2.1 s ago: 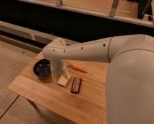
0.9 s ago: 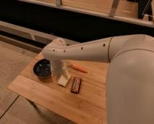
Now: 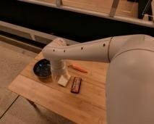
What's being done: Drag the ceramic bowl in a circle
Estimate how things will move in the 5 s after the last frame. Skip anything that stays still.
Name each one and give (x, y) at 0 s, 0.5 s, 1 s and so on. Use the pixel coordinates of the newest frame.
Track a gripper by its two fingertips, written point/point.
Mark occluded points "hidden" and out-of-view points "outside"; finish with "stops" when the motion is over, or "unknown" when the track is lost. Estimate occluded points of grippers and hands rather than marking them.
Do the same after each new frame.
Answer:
robot's right gripper: (54, 82)/(69, 80) (55, 77)/(69, 78) (53, 74)/(67, 74) (49, 73)/(63, 73) (46, 71)/(59, 72) (50, 68)/(62, 71) (50, 70)/(62, 73) (50, 72)/(63, 74) (49, 73)/(62, 76) (52, 74)/(58, 75) (55, 75)/(56, 75)

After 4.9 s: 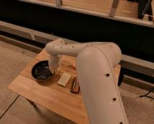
black ceramic bowl: (43, 71) (43, 71) (42, 70) (36, 72) (38, 71) (41, 70) (44, 68) (38, 71) (40, 74) (46, 74) (49, 71)
robot's right gripper: (55, 75)/(56, 75) (56, 73)/(57, 73) (55, 71)/(56, 71) (49, 73)/(50, 73) (50, 75)/(51, 75) (57, 73)/(57, 73) (55, 71)/(56, 71) (46, 73)/(47, 73) (51, 76)/(52, 76) (60, 77)/(61, 77) (62, 73)/(63, 73)

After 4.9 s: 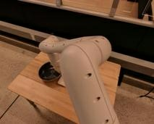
black ceramic bowl: (50, 72) (43, 70) (33, 73) (38, 78) (46, 79) (45, 77) (38, 77) (35, 78) (42, 79) (47, 77) (43, 73)
robot's right gripper: (62, 74)/(63, 74) (55, 72)/(56, 72) (46, 75)/(47, 74) (50, 80)/(51, 80) (61, 81)/(62, 81) (61, 76)/(62, 76) (53, 75)/(54, 75) (46, 78)/(47, 78) (54, 81)/(55, 81) (61, 77)/(62, 77) (55, 73)/(56, 73)

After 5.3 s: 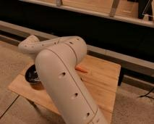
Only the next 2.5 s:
black ceramic bowl: (37, 74) (33, 79) (42, 79) (49, 75) (44, 73) (38, 74)
robot's right gripper: (49, 74)/(50, 74) (46, 77)/(47, 77) (55, 77)/(56, 77) (63, 73)/(64, 73) (55, 71)/(56, 71) (47, 74)/(48, 74)

